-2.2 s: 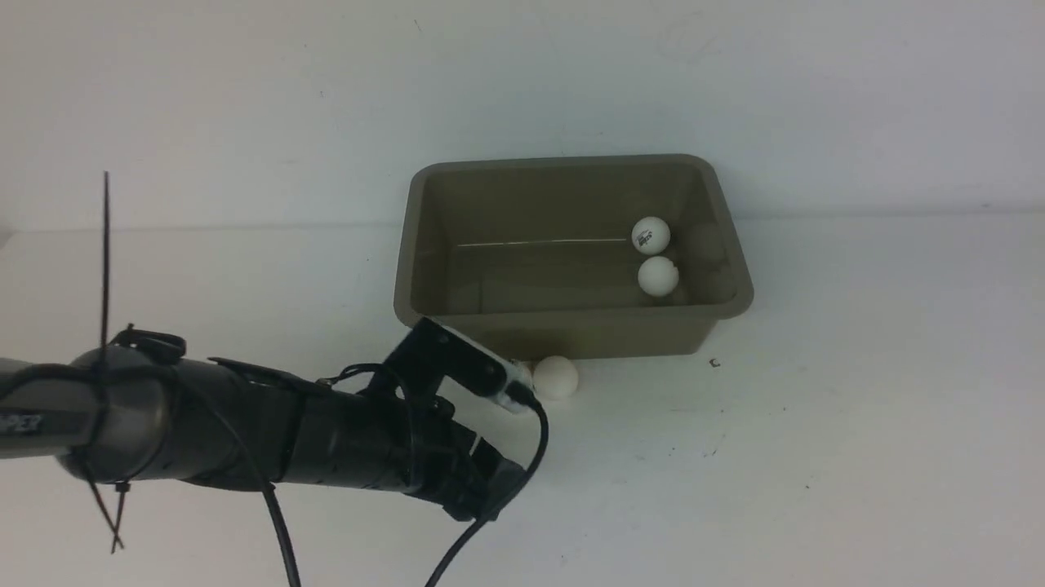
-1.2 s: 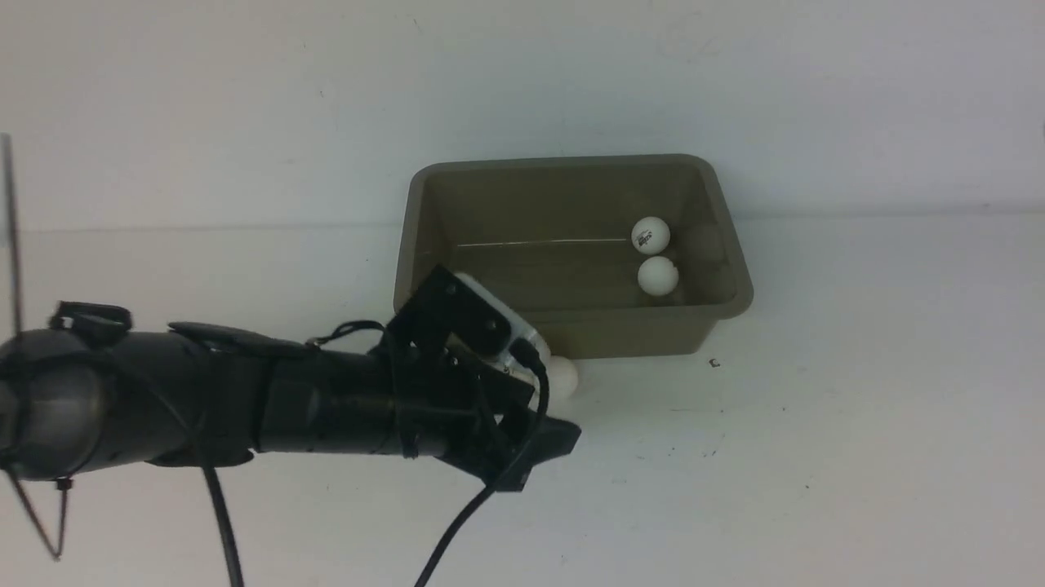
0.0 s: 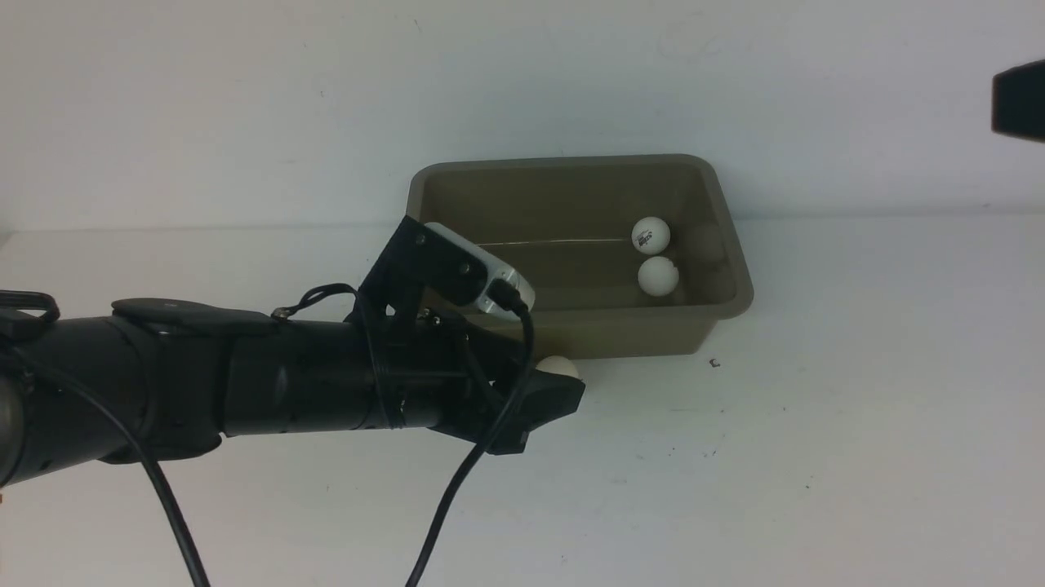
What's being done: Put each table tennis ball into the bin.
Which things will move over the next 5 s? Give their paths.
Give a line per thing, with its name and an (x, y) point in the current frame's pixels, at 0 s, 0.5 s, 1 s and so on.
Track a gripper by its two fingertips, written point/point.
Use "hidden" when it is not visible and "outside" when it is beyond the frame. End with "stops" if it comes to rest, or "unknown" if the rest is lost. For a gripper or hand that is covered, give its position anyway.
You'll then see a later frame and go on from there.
robot's left gripper: (535, 362)/(576, 393) (535, 362)/(576, 393) (535, 362)/(576, 393) (529, 360)/(570, 390) (464, 341)/(511, 365) (386, 390)/(437, 410) (449, 336)/(497, 365) (569, 340)/(605, 387) (457, 352)/(504, 386) (463, 341)/(510, 369) (477, 401)/(520, 426)
robot's right gripper: (1006, 101)/outside (952, 131)/(1006, 97) (944, 136)/(997, 100) (944, 136)/(997, 100) (946, 127)/(1001, 92) (947, 123)/(1002, 88) (950, 111)/(1006, 76) (952, 106)/(1009, 72) (957, 89)/(1017, 56) (962, 75)/(1023, 42) (963, 70)/(1025, 37)

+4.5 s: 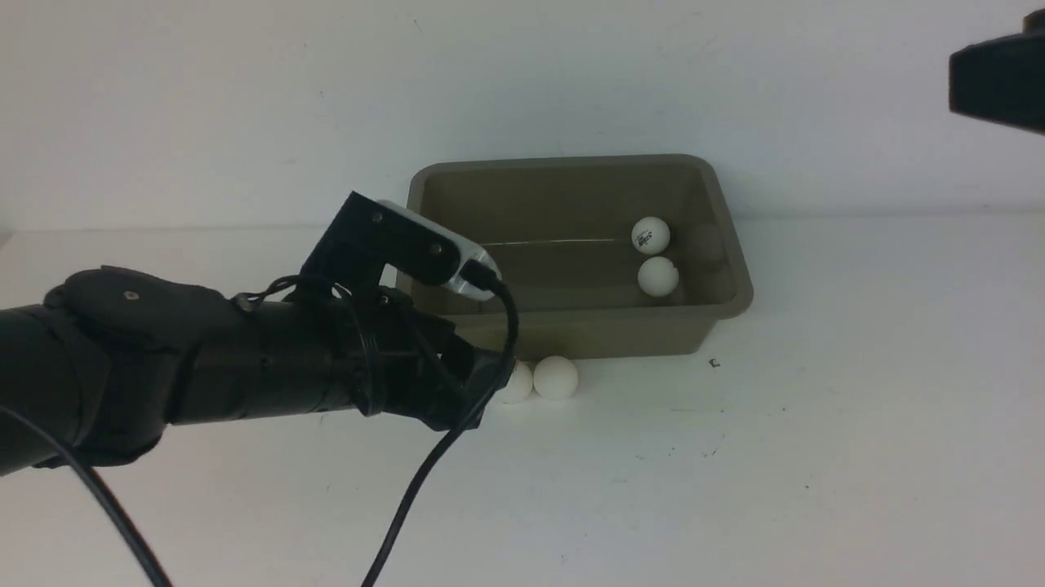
white table tennis ball: (555, 378) (555, 378) (555, 378) (555, 378) (555, 378) (555, 378) (555, 378) (555, 378) (562, 379) (604, 381) (663, 385)
robot's left gripper: (461, 340)/(509, 369) (477, 401)/(520, 426) (493, 340)/(537, 365) (494, 381)/(535, 405) (480, 392)/(522, 416) (485, 360)/(527, 384) (504, 350)/(544, 373) (500, 361)/(541, 382) (494, 371)/(529, 389) (530, 384)/(561, 397) (552, 323)/(584, 340)
robot's right gripper: (961, 77)/(1022, 44) (963, 70)/(1025, 37) (963, 69)/(1025, 37) (970, 60)/(1034, 27) (976, 62)/(1042, 27) (978, 56)/outside (981, 49)/outside (985, 54)/outside (987, 50)/outside stops

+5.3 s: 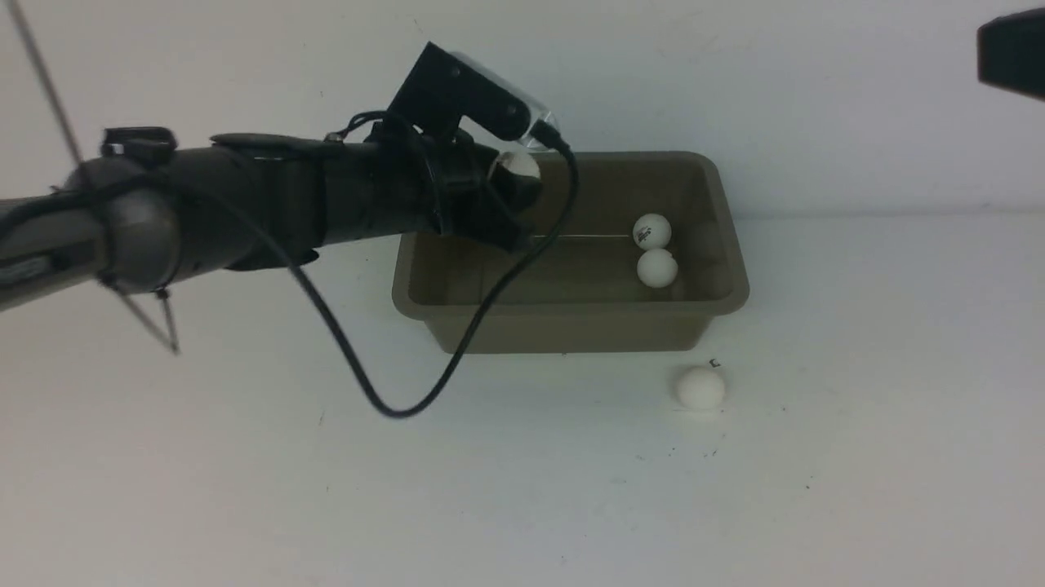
white table tennis ball: (516, 174) (535, 215) (554, 256) (569, 288) stops
white table tennis ball: (700, 388) (741, 401) (782, 414) (819, 424) (841, 425) (862, 427) (875, 428) (875, 428) (875, 392) (874, 330) (862, 183)
white table tennis ball: (651, 232) (650, 232) (648, 232) (644, 232) (633, 235) (621, 238) (611, 240) stops
robot's left gripper: (506, 163)/(540, 185) (495, 176)/(539, 203) (472, 25)/(536, 51) (472, 142)/(524, 171) (478, 167)/(528, 193) (484, 187)/(532, 215) stops
robot's right gripper: (989, 50)/outside outside (963, 243)/(1025, 210) (914, 310)/(966, 282) (886, 384)/(935, 359) (857, 419)/(902, 397) (892, 398)/(941, 387) (860, 413)/(904, 404) (853, 432)/(897, 423) (845, 412)/(881, 405) (840, 204)/(876, 196)

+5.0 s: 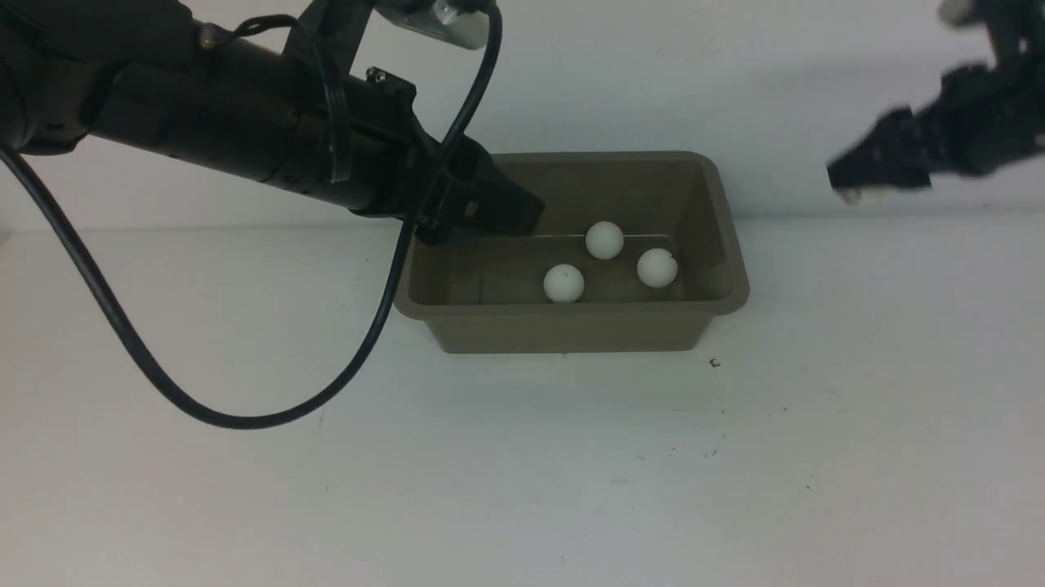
white table tennis ball: (862, 183) (749, 191) (676, 207) (674, 293) stops
robot's left gripper: (482, 186)/(531, 213) (482, 186)/(531, 214) (482, 185)/(531, 213) (482, 185)/(531, 213) (482, 185)/(531, 214) (479, 173)/(528, 201) (479, 174)/(529, 201) (479, 174)/(529, 201) (484, 173)/(533, 199) (489, 175)/(539, 200) (501, 155)/(551, 177)
robot's right gripper: (840, 204)/(876, 196) (725, 174)/(751, 169) (653, 188)/(677, 179) (630, 129)/(671, 127) outside outside outside outside outside outside outside

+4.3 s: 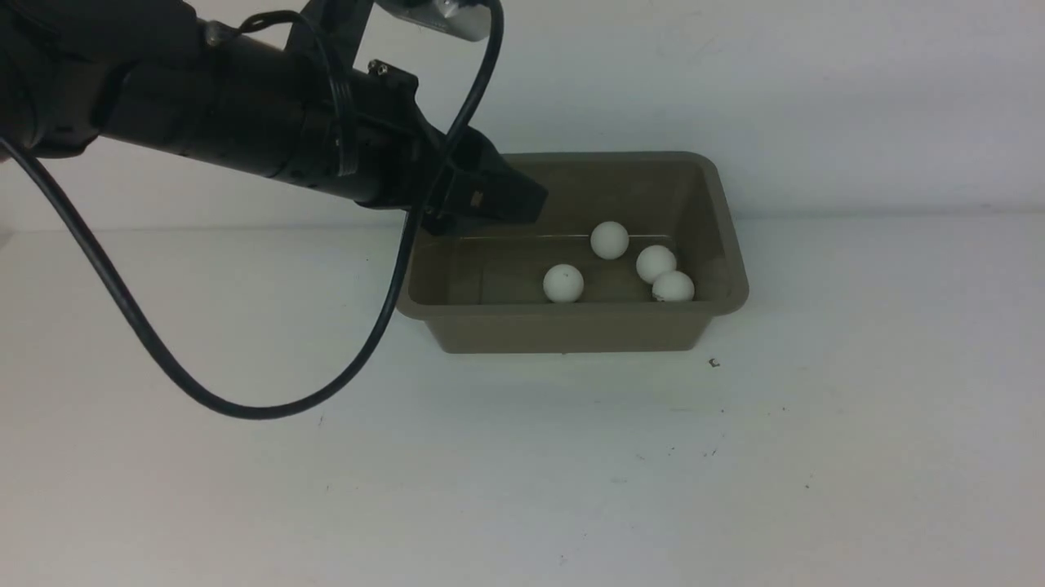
robot's left gripper: (486, 174)/(535, 200) (498, 159)/(548, 182) (501, 153)/(551, 175) (501, 141)/(553, 160) (519, 99)/(573, 101) (530, 65)/(584, 52) (616, 38)/(662, 83) (571, 94)/(623, 122) (275, 173)/(356, 171) (55, 148)/(157, 168) outside/(90, 454)

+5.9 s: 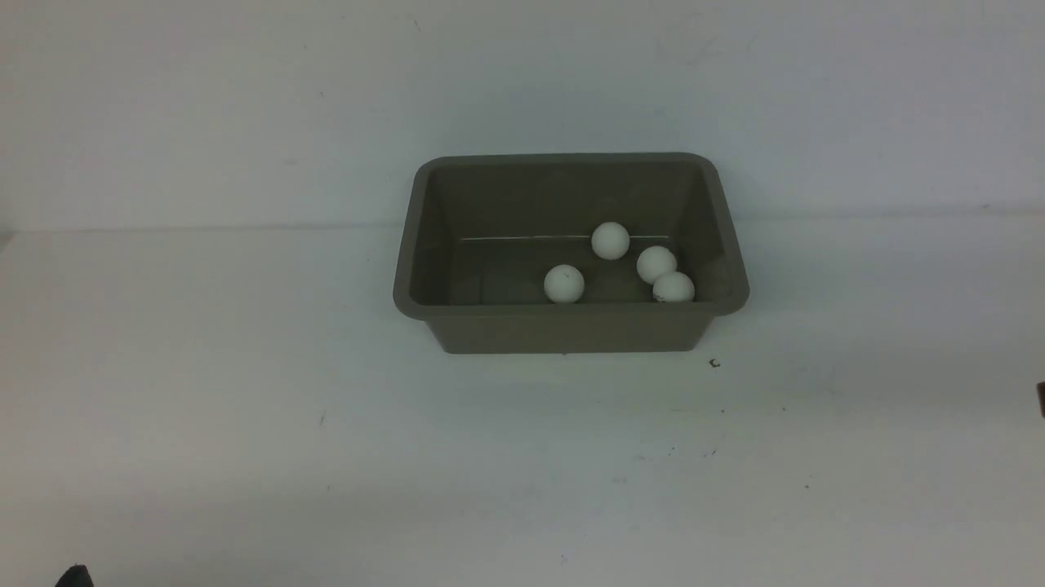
robot's left gripper: outside/(78, 583) outside outside stops
robot's right gripper: outside outside outside outside (962, 295)/(985, 292) (793, 414)/(810, 404) (813, 352)/(832, 338) (878, 258)/(901, 246) (883, 248)/(906, 238) (865, 150)/(889, 137) (1026, 86)/outside

